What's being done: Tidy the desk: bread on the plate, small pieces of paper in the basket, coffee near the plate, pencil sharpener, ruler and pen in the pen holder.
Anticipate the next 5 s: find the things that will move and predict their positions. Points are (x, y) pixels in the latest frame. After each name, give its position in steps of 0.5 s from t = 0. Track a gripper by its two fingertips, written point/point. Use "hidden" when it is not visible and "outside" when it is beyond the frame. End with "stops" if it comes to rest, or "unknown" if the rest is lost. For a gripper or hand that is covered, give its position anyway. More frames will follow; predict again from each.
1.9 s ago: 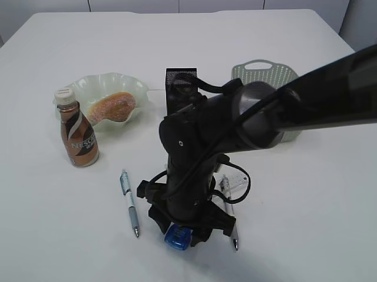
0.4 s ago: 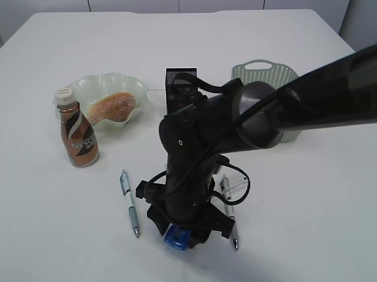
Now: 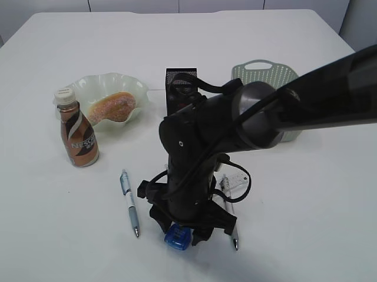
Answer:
blue pencil sharpener: (178, 236) (178, 236) (178, 236) (180, 237) (191, 240) (174, 200) (154, 141) (138, 84) hidden hidden (177, 26)
robot's right gripper: (166, 230)/(192, 241) (165, 232)/(192, 243) (165, 237)/(191, 249) (169, 240)/(189, 248) (177, 246)/(198, 245) (157, 208)/(177, 200) (138, 145)/(156, 135) (121, 79)/(140, 68) (143, 35)/(162, 28) outside (162, 31)/(177, 27)

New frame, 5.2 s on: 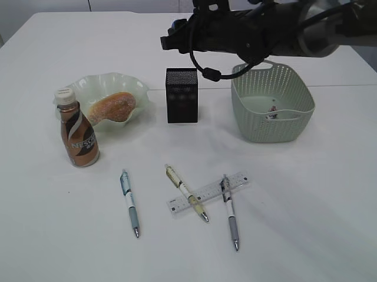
blue pencil sharpener: (177, 26) (182, 35) (186, 43) (190, 52) (190, 58) (190, 65) hidden hidden hidden hidden hidden
robot's right gripper: (171, 34)/(186, 30) (170, 57)/(184, 52) (179, 62)/(193, 58) (183, 59)/(197, 56) (183, 72)/(197, 69) (183, 73)/(197, 70) (181, 64)/(196, 62) (173, 68)/(189, 66) (172, 70)/(187, 68) (172, 72)/(190, 70) (171, 59)/(191, 57)

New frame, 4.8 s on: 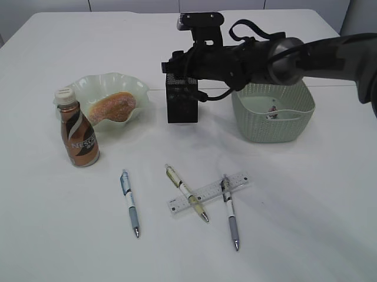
robot's left gripper: outside outside outside outside outside outside outside (101, 101)/(118, 112) (130, 124)/(147, 138) (136, 127)/(152, 141) (141, 132)/(158, 147)
robot's right gripper: (170, 65)/(190, 63) (183, 47)/(204, 45) (216, 51)/(241, 46) (216, 44)/(243, 35) outside outside outside outside outside outside outside

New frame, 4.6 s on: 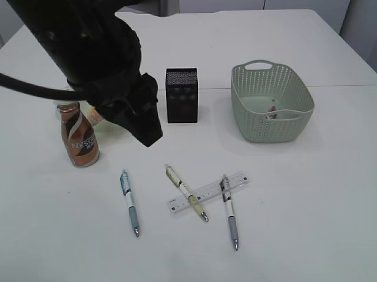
robot's left gripper: (136, 127)/(152, 141) (148, 138)/(164, 154) (177, 193)/(193, 218) (204, 158)/(220, 178) (202, 170)/(218, 185) (203, 185)/(219, 200) (204, 184)/(219, 199) (200, 179)/(216, 194) (205, 182)/(221, 196) (206, 189)/(221, 203) (205, 193)/(220, 206)

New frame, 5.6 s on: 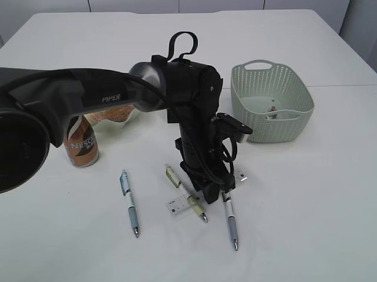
clear plastic ruler: (207, 192) (205, 183) (209, 145) (220, 91) (228, 37) (230, 1) hidden hidden (227, 9) hidden (219, 0)
robot's left gripper: (202, 192)/(210, 200) (199, 187)/(207, 195) (208, 154)/(218, 159) (215, 102)/(227, 106) (228, 21)/(242, 23) outside outside outside (229, 0)/(240, 3) outside outside

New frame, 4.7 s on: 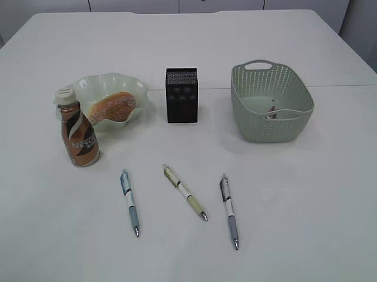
clear plastic ruler: hidden (219, 0) (197, 0) (191, 17) (185, 35) (182, 53) (180, 72) (179, 82) stops
robot's left gripper: outside outside outside (190, 15)/(201, 16) (184, 37)/(193, 37) (184, 47)/(194, 48) (182, 47)/(195, 47) (180, 45)/(195, 45) (173, 13)/(189, 12) outside (96, 55)/(118, 53)

